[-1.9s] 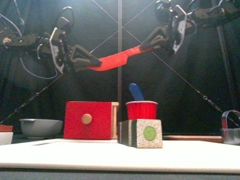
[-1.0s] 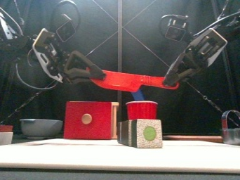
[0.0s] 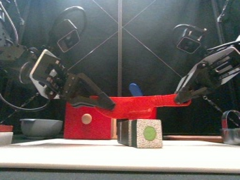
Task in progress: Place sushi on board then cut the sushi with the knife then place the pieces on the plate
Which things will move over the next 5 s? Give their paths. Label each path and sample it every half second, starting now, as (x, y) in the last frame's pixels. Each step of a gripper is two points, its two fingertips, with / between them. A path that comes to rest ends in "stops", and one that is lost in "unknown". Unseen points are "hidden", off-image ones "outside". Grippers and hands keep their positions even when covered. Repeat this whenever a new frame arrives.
red plastic knife: (138, 106) (137, 106) (137, 106) (137, 107) (137, 109) (138, 109) (137, 108) (136, 108) (134, 107) (138, 102) (144, 104)
left gripper: (115, 106)/(112, 106) (115, 107)/(112, 106) (115, 107)/(112, 106) (115, 108)/(112, 107) (115, 109)/(113, 108) (116, 109)/(113, 108) (115, 109)/(112, 108) (113, 109)/(110, 108) (111, 109)/(109, 108) (115, 104)/(112, 103) (121, 105)/(118, 104)
right gripper: (177, 101)/(175, 98) (176, 102)/(174, 100) (176, 103)/(174, 101) (175, 105)/(174, 102) (176, 106)/(174, 104) (177, 107)/(175, 104) (176, 107)/(175, 104) (175, 106)/(173, 103) (173, 104)/(171, 102) (178, 97)/(176, 95) (188, 100)/(185, 97)

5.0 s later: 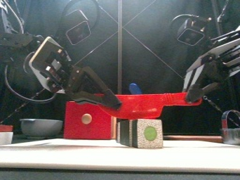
red plastic knife: (144, 104) (142, 106) (140, 111) (139, 119) (137, 127) (139, 119) (142, 106) (144, 99) (145, 102) (146, 106) (147, 115)
left gripper: (121, 106)/(118, 105) (119, 107)/(117, 106) (117, 113)/(114, 112) (114, 122)/(112, 120) (112, 131)/(109, 129) (114, 122)/(111, 121) (117, 109)/(114, 108) (119, 102)/(116, 101) (120, 105)/(117, 104) (120, 108)/(117, 107) (121, 117)/(118, 116)
right gripper: (188, 100)/(185, 98) (185, 104)/(182, 101) (183, 110)/(180, 107) (181, 116)/(178, 113) (180, 123)/(177, 120) (181, 114)/(178, 111) (184, 101)/(181, 98) (186, 94)/(183, 92) (188, 98)/(185, 95) (190, 102)/(187, 99) (194, 112)/(190, 109)

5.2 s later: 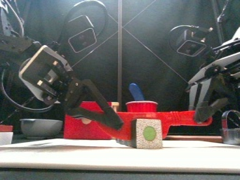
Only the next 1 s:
red plastic knife: (149, 123) (151, 119) (150, 83)
left gripper: (122, 126)/(119, 125) (124, 120)/(121, 119) (125, 73)/(122, 75)
right gripper: (197, 120)/(193, 117) (199, 118)/(194, 115) (190, 86)/(187, 83)

